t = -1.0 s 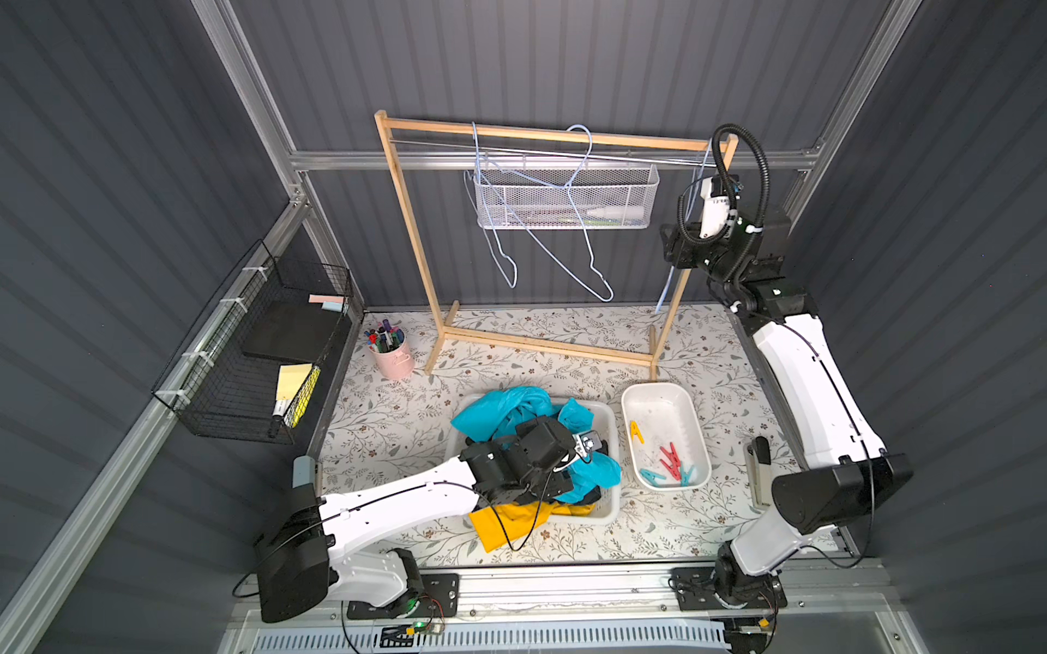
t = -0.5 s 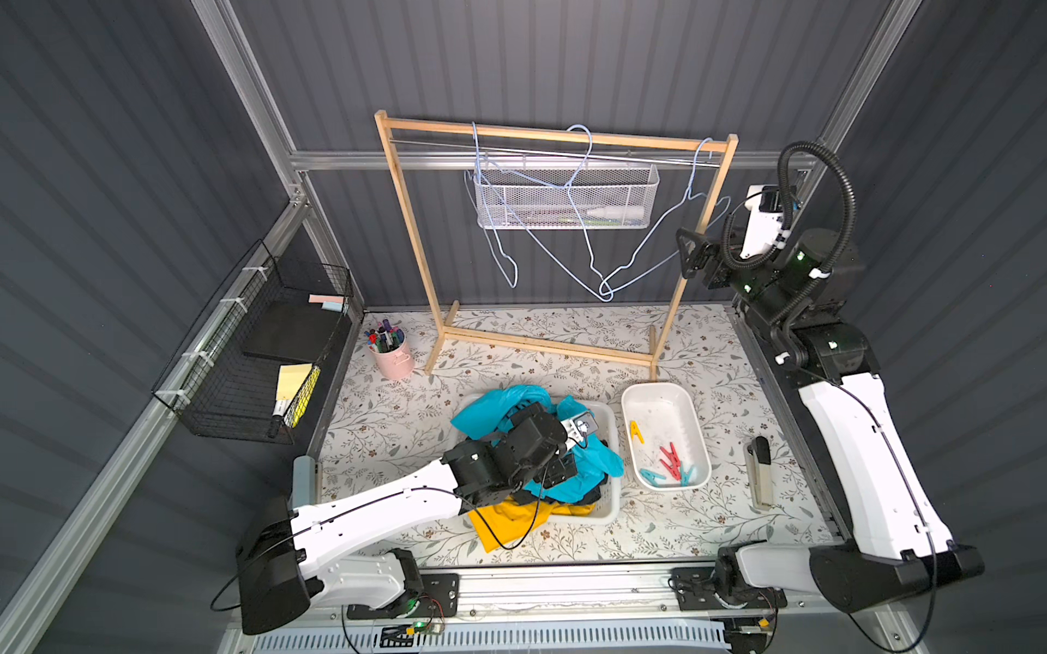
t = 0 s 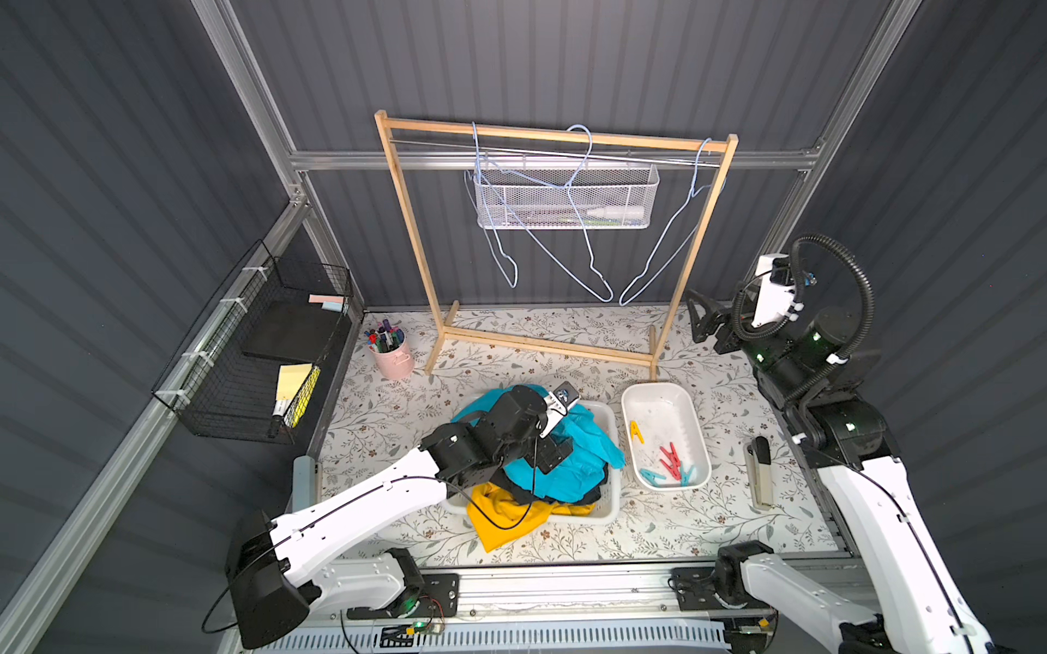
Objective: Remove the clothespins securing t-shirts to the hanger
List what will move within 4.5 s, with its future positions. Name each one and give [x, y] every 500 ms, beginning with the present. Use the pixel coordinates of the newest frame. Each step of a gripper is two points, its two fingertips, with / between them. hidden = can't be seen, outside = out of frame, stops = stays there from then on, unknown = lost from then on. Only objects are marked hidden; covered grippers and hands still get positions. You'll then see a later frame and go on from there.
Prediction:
robot's left gripper: [537, 398]/[569, 435] [526, 387]/[560, 420] [441, 365]/[485, 376] [396, 407]/[438, 406] [395, 422]/[434, 418] [408, 417]/[447, 418] [416, 418]/[454, 421] [416, 413]/[454, 416] stops
robot's right gripper: [687, 294]/[736, 285] [683, 339]/[729, 329] [683, 382]/[727, 381] [690, 393]/[735, 401] [694, 399]/[738, 410] [696, 398]/[741, 412] [693, 395]/[738, 408] [690, 395]/[733, 407] [672, 384]/[714, 389] [672, 387]/[713, 392]

